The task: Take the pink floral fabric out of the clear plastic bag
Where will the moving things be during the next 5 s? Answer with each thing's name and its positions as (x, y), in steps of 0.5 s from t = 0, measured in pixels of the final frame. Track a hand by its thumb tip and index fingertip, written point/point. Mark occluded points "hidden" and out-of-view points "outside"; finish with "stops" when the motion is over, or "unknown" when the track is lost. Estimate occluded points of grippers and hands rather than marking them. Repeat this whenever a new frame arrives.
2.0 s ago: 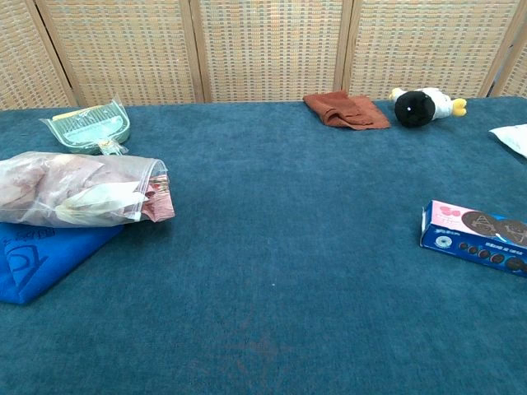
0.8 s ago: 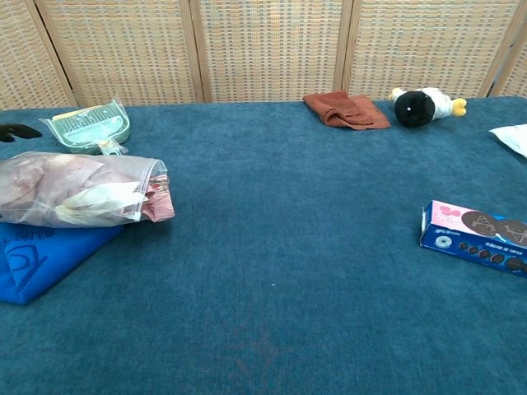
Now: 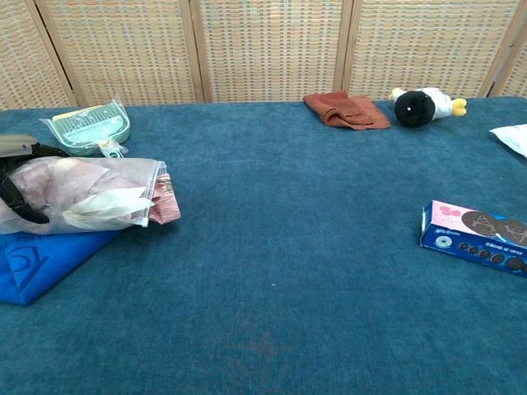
clear plastic bag: (77, 196) (79, 138) (133, 72) (266, 88) (334, 79) (370, 77) (378, 74) (383, 72) (376, 74) (360, 100) (359, 162)
pink floral fabric: (87, 196) (95, 137) (151, 61) (285, 80) (350, 72) (383, 70) (389, 67) (392, 65) (384, 65) (369, 94) (368, 162)
left robot hand: (49, 221)/(74, 159) (65, 165)/(77, 104) (139, 108)/(128, 31) (250, 127)/(254, 53) (305, 116)/(312, 40) (335, 112)/(343, 36) (342, 107)/(348, 34) (346, 104)/(351, 31) (339, 106)/(344, 30) (304, 134)/(312, 46) (241, 192)/(255, 83)
right robot hand: outside outside outside outside outside outside (504, 54)/(496, 12) (507, 51)/(498, 10) (497, 50)/(486, 11) (467, 76)/(445, 41) (444, 137)/(404, 105)

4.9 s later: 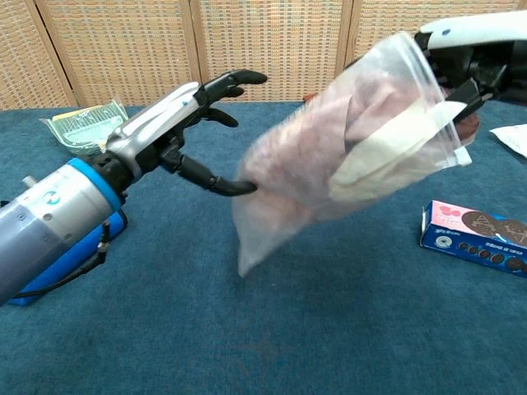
clear plastic bag: (350, 150) (395, 212) (400, 216) (400, 212) (404, 213) (409, 209) (406, 202) (384, 178) (288, 160) (148, 152) (81, 153)
pink floral fabric: (359, 150) (402, 211) (405, 213) (405, 211) (409, 210) (414, 205) (413, 198) (402, 169) (388, 142) (390, 161) (396, 177)
left robot hand: (256, 188)/(267, 79) (180, 205)/(210, 100) (222, 230)/(257, 179) (275, 239)/(298, 207) (296, 239)/(310, 219) (304, 239)/(310, 223) (301, 231)/(302, 219) (281, 204)/(281, 192) (197, 156)/(199, 145) (72, 111)/(73, 101) outside
right robot hand: (436, 125)/(397, 92) (473, 183)/(433, 155) (486, 186)/(445, 158) (483, 181)/(443, 154) (483, 178)/(443, 151) (486, 169)/(444, 143) (490, 159)/(447, 133) (492, 131)/(453, 101) (492, 108)/(470, 77) (512, 93)/(494, 64) (525, 80)/(518, 53)

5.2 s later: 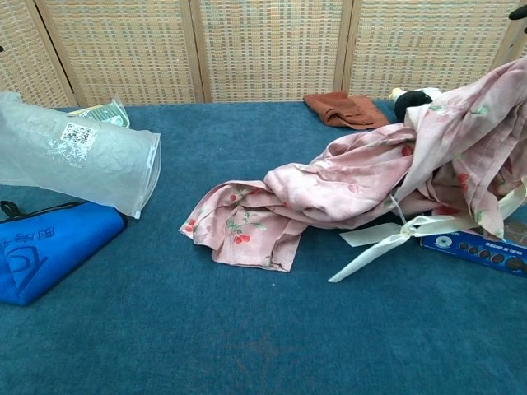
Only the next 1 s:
clear plastic bag: (76, 155) (61, 170) (61, 171)
pink floral fabric: (397, 176) (394, 189) (382, 210)

